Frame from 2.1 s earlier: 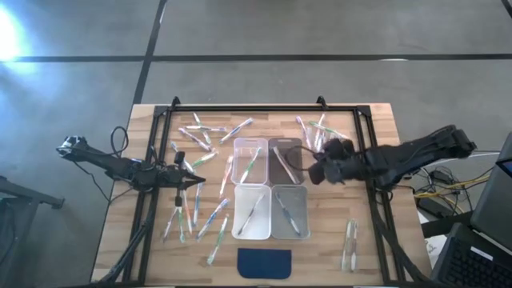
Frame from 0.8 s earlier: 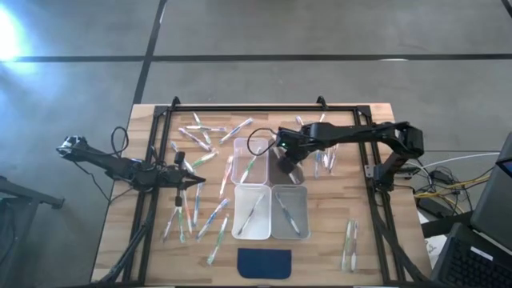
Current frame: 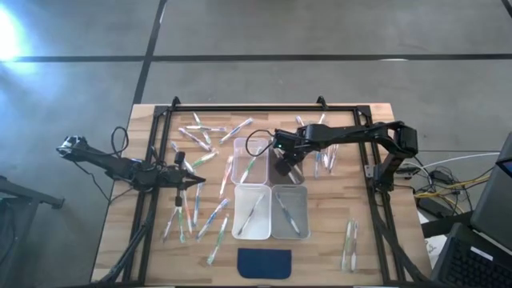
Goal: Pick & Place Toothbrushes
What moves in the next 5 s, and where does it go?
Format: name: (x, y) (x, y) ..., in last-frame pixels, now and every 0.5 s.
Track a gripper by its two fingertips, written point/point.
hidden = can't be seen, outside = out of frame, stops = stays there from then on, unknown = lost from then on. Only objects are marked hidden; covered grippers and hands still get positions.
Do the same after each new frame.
robot's right gripper: (288, 160)/(288, 160) (288, 164)/(288, 164) (287, 168)/(287, 168) (284, 167)/(285, 166) (281, 169)/(286, 165) (284, 160)/(288, 156) (316, 147)/(318, 145) (324, 143)/(324, 142) (319, 139)/(319, 139) (320, 139)/(320, 139) (323, 145)/(323, 145)

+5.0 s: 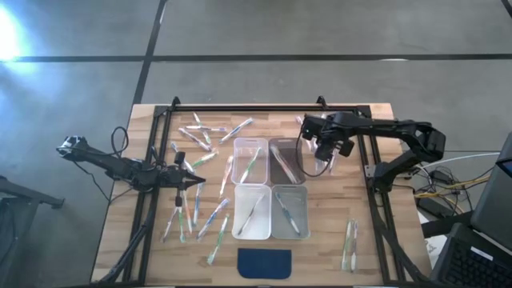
blue wrapped toothbrush: (318, 157) (318, 157) (318, 157) (318, 157) (317, 156) (317, 152) (318, 134) (317, 99) (318, 84) (303, 80) (278, 91)
robot's right gripper: (323, 145)/(323, 145) (319, 148)/(315, 146) (320, 152)/(314, 149) (319, 156)/(315, 154) (318, 153)/(317, 153) (319, 148)/(318, 148) (324, 130)/(323, 130) (319, 90)/(319, 89) (317, 81)/(318, 80) (295, 74)/(296, 72) (268, 98)/(269, 97)

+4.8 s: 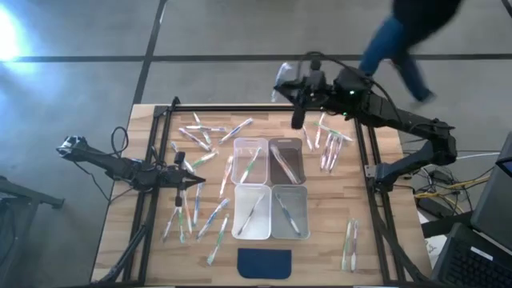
blue wrapped toothbrush: (281, 82) (274, 104) (273, 130) (281, 159) (291, 183) (295, 197) (294, 203) (291, 205) (289, 209) (288, 212) (288, 213)
robot's right gripper: (275, 87)/(276, 86) (267, 109)/(267, 108) (275, 134)/(276, 133) (283, 167)/(284, 166) (296, 191)/(297, 190) (299, 203)/(300, 202) (295, 208)/(296, 207) (292, 210)/(293, 209) (292, 214)/(293, 213) (290, 216)/(291, 215) (289, 216)/(290, 214)

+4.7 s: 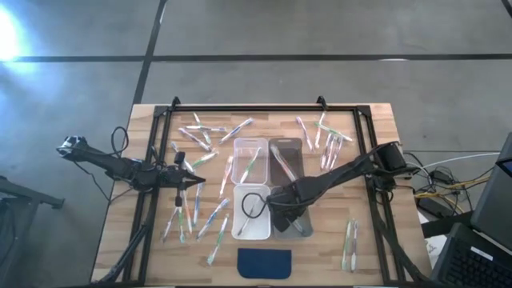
robot's right gripper: (290, 217)/(291, 217) (287, 214)/(290, 212) (294, 215)/(300, 210) (316, 219)/(318, 217) (314, 227)/(314, 227) (311, 226)/(311, 226) (323, 213)/(323, 213) (311, 172)/(311, 172) (307, 148)/(307, 148) (317, 156)/(317, 156) (320, 161)/(320, 161)

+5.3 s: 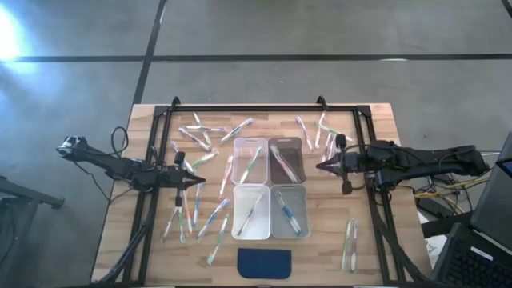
robot's left gripper: (206, 182)/(206, 182) (206, 182)/(206, 182) (206, 181)/(206, 182) (206, 181)/(206, 181) (206, 179)/(207, 179) (200, 155)/(203, 164) (211, 174)/(212, 187) (218, 199)/(216, 212) (215, 210)/(218, 221) (214, 212)/(219, 222) (219, 220)/(225, 229)

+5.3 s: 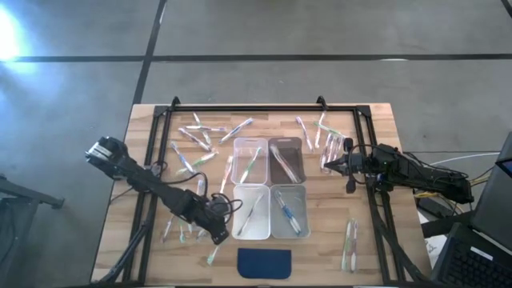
green wrapped toothbrush: (218, 240) (218, 240) (218, 240) (218, 240) (218, 240) (218, 240) (218, 240) (218, 241) (217, 242) (212, 247) (209, 251)
robot's left gripper: (220, 221)/(225, 231) (220, 228)/(217, 240) (225, 227)/(217, 232) (225, 226)/(217, 225) (226, 234)/(219, 230) (227, 236)/(220, 231) (225, 237)/(219, 232) (221, 237)/(218, 235) (218, 238)/(216, 237) (216, 242)/(214, 242) (213, 246)/(213, 246)

